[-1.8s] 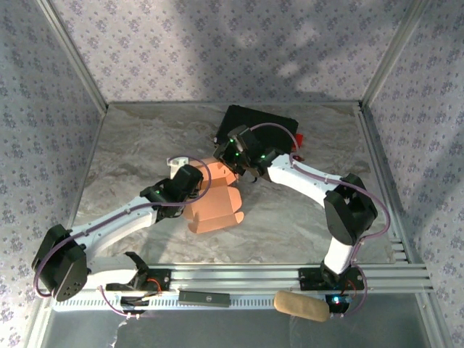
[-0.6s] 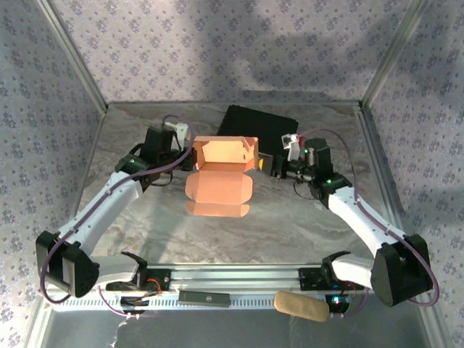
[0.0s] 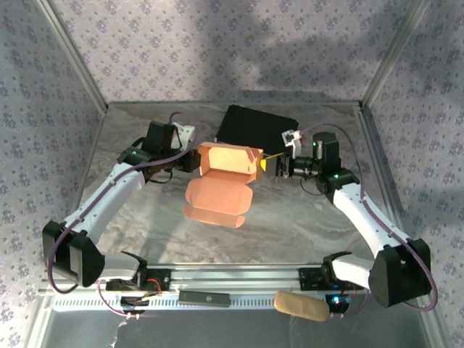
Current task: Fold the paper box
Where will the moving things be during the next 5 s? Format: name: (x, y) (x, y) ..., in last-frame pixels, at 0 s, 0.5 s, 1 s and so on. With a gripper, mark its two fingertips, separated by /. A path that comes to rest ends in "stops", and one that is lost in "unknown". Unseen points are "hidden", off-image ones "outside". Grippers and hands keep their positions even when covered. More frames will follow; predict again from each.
robot's right gripper: (261, 163)/(265, 161) (257, 164)/(261, 162) (247, 167)/(252, 164) (242, 166)/(248, 162) (242, 162)/(247, 161) (242, 158)/(243, 158) (240, 160)/(242, 160) (240, 158)/(245, 157) (240, 155)/(248, 154) (247, 154)/(247, 154) (248, 155)/(248, 155)

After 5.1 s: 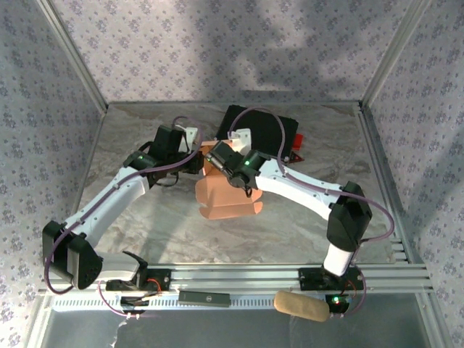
orange paper box: (227, 181) (226, 181) (226, 181) (228, 189) (228, 196) (229, 195) (229, 194) stops
robot's left gripper: (203, 161)/(203, 161) (203, 161)/(203, 161) (203, 160)/(203, 160) (206, 169)/(206, 169) (207, 178)/(207, 178) (208, 177)/(211, 177) (199, 175)/(203, 176) (206, 180)/(209, 180) (211, 181)/(213, 181) (213, 178)/(214, 178) (208, 180)/(208, 180)
robot's right gripper: (247, 155)/(248, 155) (243, 155)/(253, 154) (248, 157)/(251, 157) (250, 165)/(251, 165) (247, 171)/(248, 171) stops

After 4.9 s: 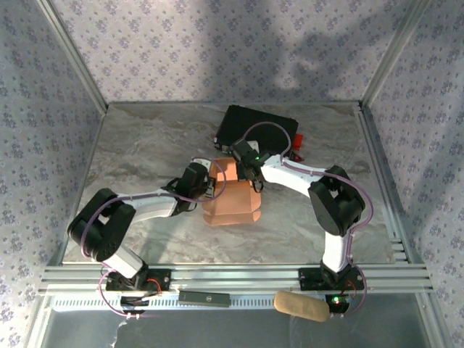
robot's left gripper: (211, 180)/(211, 180) (206, 179)/(210, 179) (208, 179)/(211, 179) (208, 178)/(208, 179) (207, 181)/(208, 181) (205, 182)/(208, 182) (199, 167)/(213, 168) (204, 171)/(207, 171) (206, 169)/(207, 169) (194, 156)/(210, 155) (184, 189)/(199, 185)

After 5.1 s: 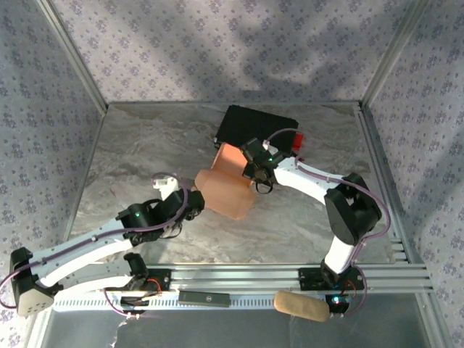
orange paper box: (227, 183) (224, 181) (227, 180) (225, 176) (215, 167) (216, 180) (218, 196) (220, 199) (219, 193) stops
robot's left gripper: (183, 201)/(198, 196) (199, 205)/(211, 198) (210, 202)/(211, 201) (205, 190)/(205, 190) (195, 168)/(196, 168) (201, 172)/(201, 172) (211, 184)/(211, 184) (218, 176)/(218, 176) (217, 157)/(221, 169) (171, 165)/(186, 171) (185, 176)/(196, 180)
robot's right gripper: (255, 174)/(255, 174) (255, 179)/(256, 180) (255, 182)/(256, 183) (247, 172)/(257, 180) (258, 153)/(269, 158) (259, 159)/(271, 159) (254, 176)/(268, 170) (245, 186)/(257, 174) (244, 180)/(255, 168) (243, 169)/(254, 160) (241, 170)/(251, 163)

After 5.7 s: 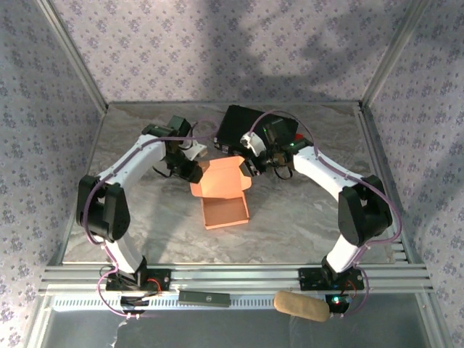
orange paper box: (222, 191) (223, 192) (223, 192) (223, 188) (223, 181) (222, 171) (220, 170) (220, 177) (220, 183) (221, 189) (224, 193)
robot's left gripper: (192, 179)/(198, 181) (194, 181)/(198, 183) (195, 181)/(197, 182) (197, 177)/(198, 177) (201, 170)/(201, 170) (202, 158)/(202, 158) (199, 163)/(199, 163) (199, 171)/(199, 171) (201, 178)/(201, 178) (203, 185)/(203, 185) (204, 188)/(205, 188)
robot's right gripper: (240, 170)/(247, 165) (241, 173)/(246, 169) (242, 173)/(245, 170) (244, 171)/(244, 171) (244, 164)/(244, 163) (241, 155)/(241, 155) (236, 156)/(237, 156) (235, 161)/(235, 161) (237, 167)/(237, 167) (239, 174)/(240, 174) (233, 186)/(243, 182)

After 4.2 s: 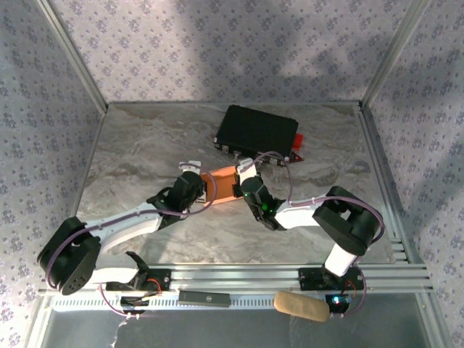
orange paper box: (219, 186) (222, 190) (225, 195) (227, 195) (230, 195) (232, 195) stops
robot's left gripper: (201, 182)/(201, 182) (203, 187)/(204, 187) (204, 188)/(204, 188) (207, 188)/(207, 188) (207, 188)/(207, 188) (210, 190)/(210, 190) (211, 192)/(211, 192) (212, 192)/(212, 192) (212, 193)/(212, 193) (212, 197)/(227, 199) (206, 194)/(218, 193)
robot's right gripper: (238, 171)/(238, 171) (237, 179)/(242, 177) (230, 193)/(243, 188) (231, 202)/(246, 198) (224, 211)/(244, 205) (240, 217)/(257, 219) (256, 188)/(263, 203) (242, 181)/(245, 195) (236, 180)/(238, 188) (238, 188)/(239, 190) (238, 194)/(239, 195)

